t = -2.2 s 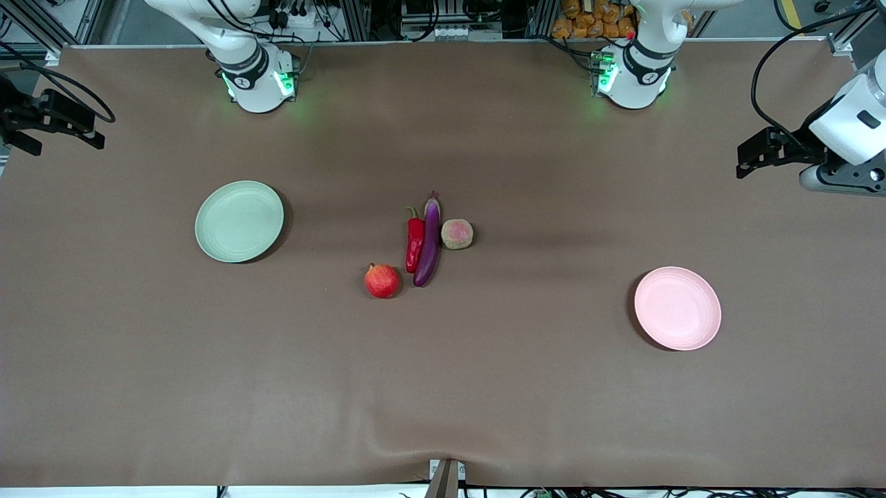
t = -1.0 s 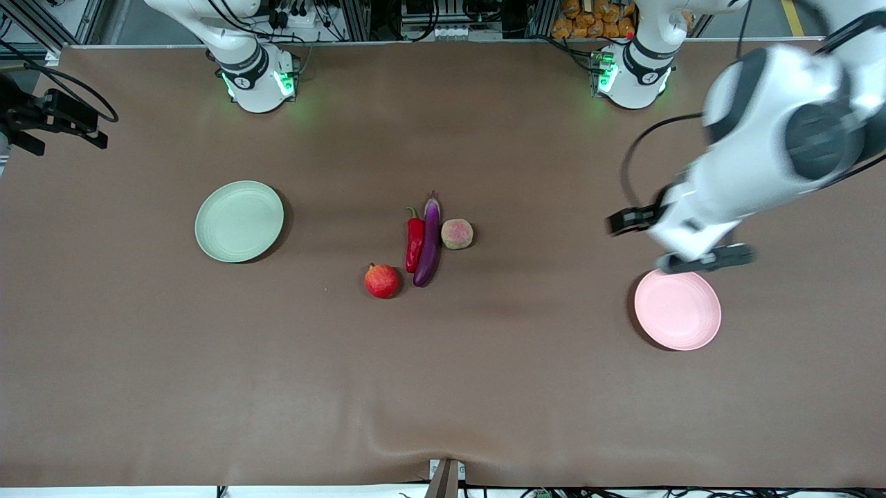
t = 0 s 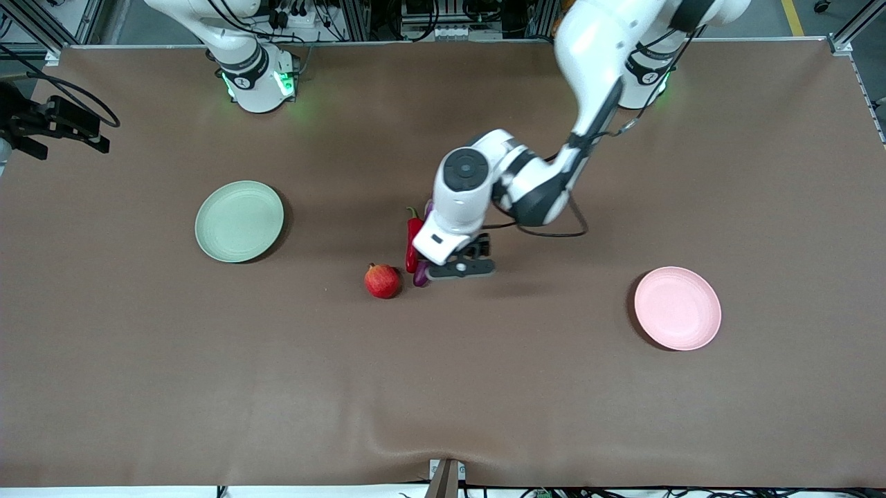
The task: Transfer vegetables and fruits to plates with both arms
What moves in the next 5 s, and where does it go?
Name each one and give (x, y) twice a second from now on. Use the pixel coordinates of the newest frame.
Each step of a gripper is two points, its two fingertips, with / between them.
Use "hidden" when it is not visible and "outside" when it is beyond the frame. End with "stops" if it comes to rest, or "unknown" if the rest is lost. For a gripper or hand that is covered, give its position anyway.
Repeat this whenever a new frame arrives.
purple eggplant: (429, 242) (429, 242) (429, 242) (429, 242) (432, 241) (465, 250) (512, 264) (576, 278) (682, 294) (694, 299) (693, 303)
robot's left gripper: (429, 263)/(469, 259) (403, 272)/(440, 273) (406, 277)/(439, 278) (411, 279)/(441, 279) (422, 275)/(439, 275) (419, 274)/(434, 273) (438, 271)/(456, 268) (615, 343)/(631, 335) (695, 351)/(713, 348) stops
robot's right gripper: (49, 154)/(106, 147) (49, 154)/(106, 147) (55, 160)/(111, 154) (57, 163)/(113, 156) (57, 163)/(112, 156) (78, 184)/(129, 178) (110, 188)/(157, 191) (225, 219)/(267, 232) (336, 254)/(371, 274) (360, 267)/(390, 288) (374, 273)/(398, 291)

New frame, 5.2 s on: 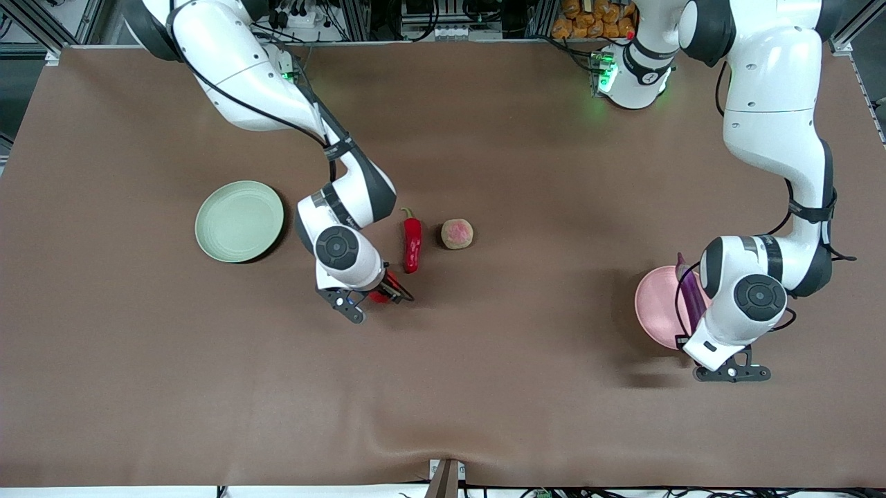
red pomegranate: (381, 286) (311, 262) (241, 238) (224, 226) (230, 227) (230, 228) (230, 228) (230, 228) hidden hidden hidden
robot's left gripper: (693, 353)/(710, 353) (689, 352)/(715, 351) (685, 356)/(729, 356) (651, 352)/(695, 349) (508, 297)/(550, 291) (414, 250)/(453, 244) (388, 245)/(423, 240) (393, 246)/(424, 243) (397, 249)/(409, 247) (455, 274)/(469, 268) (603, 323)/(617, 318)
robot's right gripper: (370, 275)/(394, 294) (296, 259)/(326, 275) (214, 235)/(248, 240) (196, 215)/(230, 219) (187, 216)/(224, 219) (167, 239)/(208, 240) (180, 247)/(223, 245) (224, 234)/(265, 241) (247, 231)/(285, 240) (290, 226)/(325, 243) (375, 223)/(405, 247)

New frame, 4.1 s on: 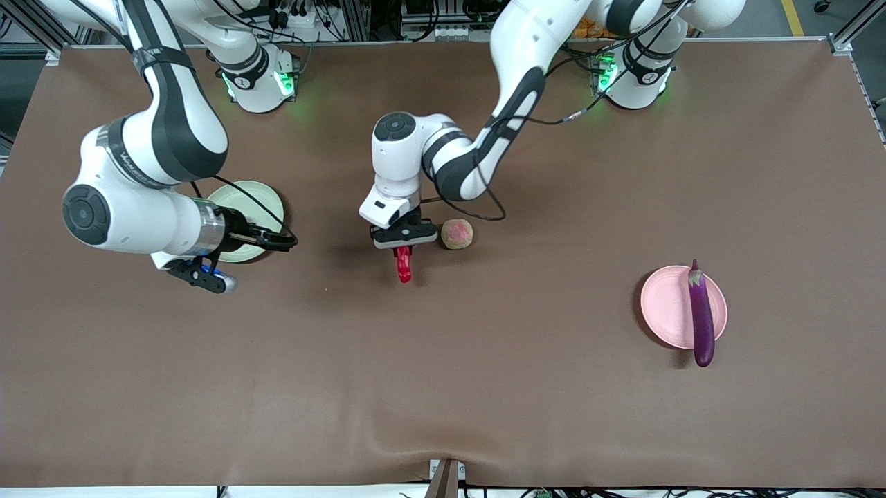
red chili pepper: (404, 250) hidden hidden hidden hidden hidden hidden (676, 302) stops
pink-yellow peach: (457, 234) (457, 234) (457, 234) (457, 234) (457, 234) (430, 233) (360, 231) (290, 229) (263, 222) stops
robot's left gripper: (395, 253)/(407, 251) (497, 289)/(511, 283) (627, 323)/(641, 319) (655, 318)/(669, 316) (664, 306)/(681, 305) (658, 312)/(702, 309) (668, 304)/(717, 301) (697, 263)/(747, 265) (742, 216)/(797, 215) (765, 186)/(822, 184) (761, 182)/(819, 182)
robot's right gripper: (254, 228)/(291, 240) (307, 227)/(342, 244) (397, 224)/(425, 249) (435, 229)/(458, 255) (437, 221)/(460, 247) (444, 227)/(460, 247) (368, 233)/(391, 251) (264, 232)/(292, 241) (230, 230)/(259, 235) (221, 228)/(258, 235) (153, 239)/(198, 246)

